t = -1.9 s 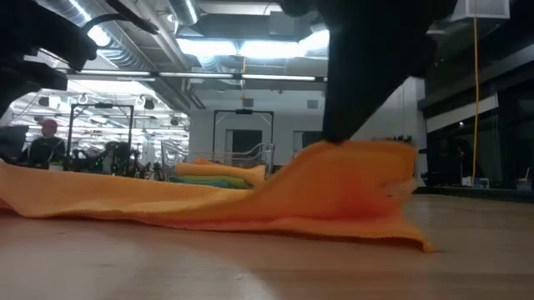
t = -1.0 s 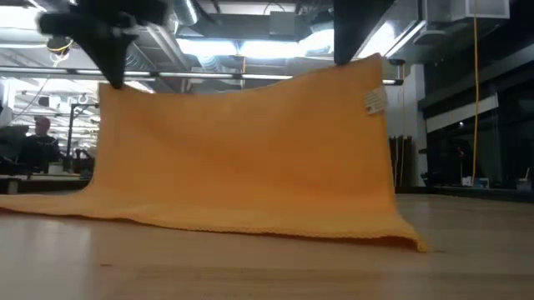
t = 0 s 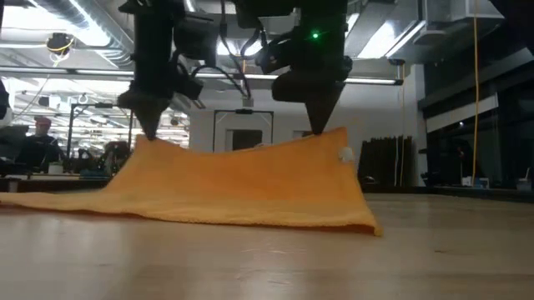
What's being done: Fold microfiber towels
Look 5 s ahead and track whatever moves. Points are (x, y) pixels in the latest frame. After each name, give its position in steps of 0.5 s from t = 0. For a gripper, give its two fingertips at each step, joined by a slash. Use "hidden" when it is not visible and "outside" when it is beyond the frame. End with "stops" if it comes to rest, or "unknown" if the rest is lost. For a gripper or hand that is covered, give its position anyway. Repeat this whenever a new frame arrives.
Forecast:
orange microfiber towel: (227, 187) (227, 187) (224, 189) (218, 193) (210, 199) (200, 205) (214, 205) (227, 204) (265, 204) (274, 204) (274, 204)
robot's left gripper: (152, 138)/(152, 138) (126, 137)/(126, 137) (78, 128)/(78, 128) (47, 126)/(47, 126) (24, 127)/(15, 126) (24, 92)/(14, 91) (101, 133)/(105, 131) (115, 200)/(123, 205) (221, 160)/(232, 158) (329, 109)/(341, 100) (334, 220)/(356, 209)
robot's right gripper: (319, 135)/(319, 135) (301, 137)/(301, 137) (307, 134)/(307, 134) (322, 163)/(322, 163) (335, 170)/(340, 170) (355, 79)/(360, 85) (351, 0)/(354, 5) outside outside outside outside

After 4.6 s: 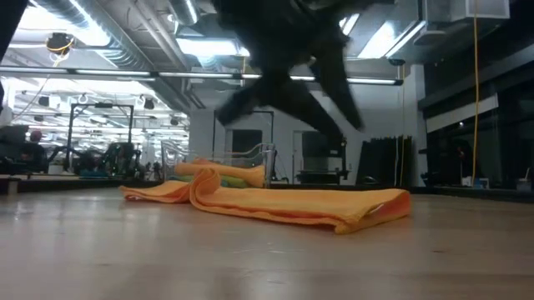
orange microfiber towel: (274, 204) (274, 204) (274, 204) (288, 219) (303, 235) stops
robot's left gripper: (344, 136)/(358, 127) (301, 243)/(326, 232) (350, 136)/(355, 133) (332, 222)/(332, 222) (309, 226)/(309, 226) outside (188, 128)/(184, 60) (229, 180)/(220, 165) (202, 230)/(167, 247) (206, 275)/outside (198, 288)/outside
robot's right gripper: outside outside outside outside outside outside outside outside/(472, 82) outside/(431, 150) outside/(408, 188) outside/(411, 281)

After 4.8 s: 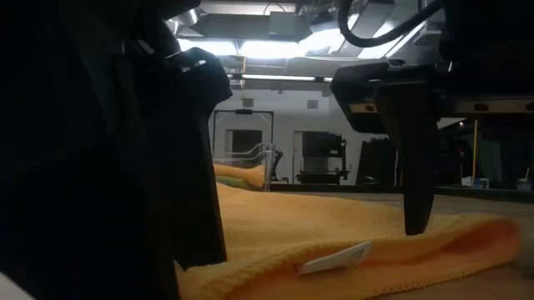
orange microfiber towel: (306, 238) (306, 236) (292, 187) (305, 145) (341, 147) (318, 158) (281, 165) (255, 177) (246, 179) (238, 183) (240, 195)
robot's left gripper: (208, 281)/outside outside (197, 291)/(197, 292) (264, 18)/(264, 18) outside (254, 24)/(254, 24) (195, 74)/(195, 74) (186, 95)/(186, 95) (177, 100)/(177, 100) (163, 100)/(165, 101) (128, 94)/(134, 99)
robot's right gripper: outside/(414, 266) outside/(402, 283) (415, 267)/(413, 266) (420, 95)/(419, 96) (491, 1)/(491, 1) (352, 48)/(352, 48) (293, 86)/(293, 86) (260, 123)/(260, 123) (249, 130)/(249, 130) (240, 123)/(238, 123) (241, 122)/(239, 123)

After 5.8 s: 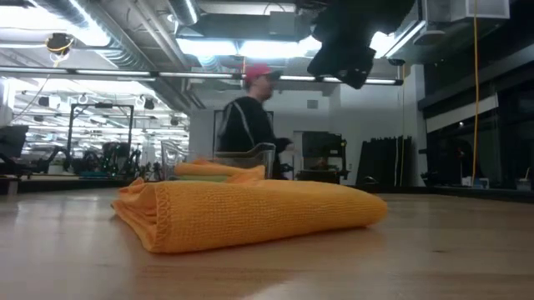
orange microfiber towel: (244, 213) (244, 213) (244, 213) (244, 213) (244, 213) (244, 213) (244, 213) (235, 214) (219, 214) (204, 215) (190, 181)
robot's left gripper: (92, 2)/outside outside (146, 45)/(147, 32) (159, 81)/(155, 71) (137, 59)/(131, 48) (126, 54)/(116, 43) (131, 64)/(121, 53) stops
robot's right gripper: (317, 46)/(312, 76) (285, 44)/(292, 85) (215, 35)/(231, 70) (191, 68)/(212, 96) (284, 160)/(304, 170) (285, 173)/(301, 184) (279, 171)/(300, 184) (258, 161)/(297, 185) (258, 186)/(292, 222) (198, 201)/(234, 243) (207, 239)/(211, 242)

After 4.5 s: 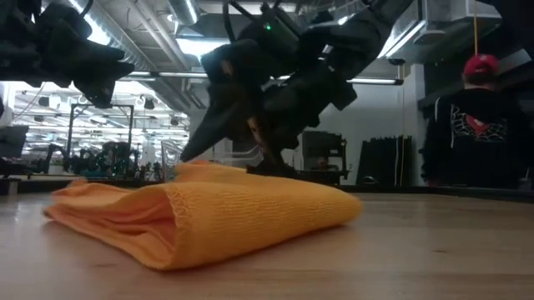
orange microfiber towel: (204, 215) (190, 181) (175, 148) (203, 138) (231, 129) (247, 128) (236, 133) (226, 141) (220, 151) (219, 163) (219, 163)
robot's right gripper: (198, 201)/(234, 243) (207, 239)/(211, 242) (158, 106)/(159, 108) (212, 60)/(212, 60) (230, 85)/(230, 85) (238, 102)/(239, 102) (232, 108)/(232, 108) (217, 125)/(217, 125) (216, 134)/(219, 136) (213, 119)/(222, 120) (201, 90)/(209, 102)

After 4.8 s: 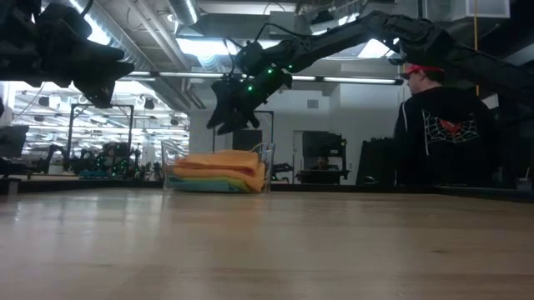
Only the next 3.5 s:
robot's right gripper: (207, 123)/(216, 129) (211, 67)/(219, 82) (269, 54)/(271, 69) (406, 11)/(390, 42) (446, 36)/(423, 62) (449, 47)/(424, 71) stops

